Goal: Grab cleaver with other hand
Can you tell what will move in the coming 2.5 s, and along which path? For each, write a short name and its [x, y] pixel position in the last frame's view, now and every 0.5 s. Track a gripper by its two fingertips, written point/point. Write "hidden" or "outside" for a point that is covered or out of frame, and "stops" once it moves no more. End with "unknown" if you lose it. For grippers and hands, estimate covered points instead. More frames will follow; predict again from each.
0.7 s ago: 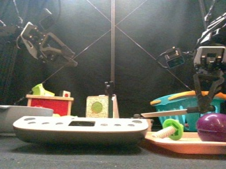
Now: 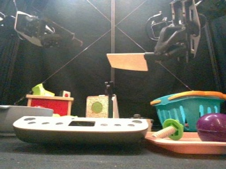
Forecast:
toy cleaver with black handle: [133, 60] [130, 47] [129, 44] [129, 44] stops
left gripper: [82, 44]/[73, 35] [91, 35]/[86, 30] [98, 41]/[102, 39] [107, 47]/[105, 42] [110, 49]/[107, 46] [110, 50]/[107, 48]
right gripper: [158, 60]/[156, 52] [154, 44]/[153, 36] [154, 41]/[153, 33] [155, 42]/[154, 33] [156, 46]/[155, 34] [156, 49]/[155, 33]

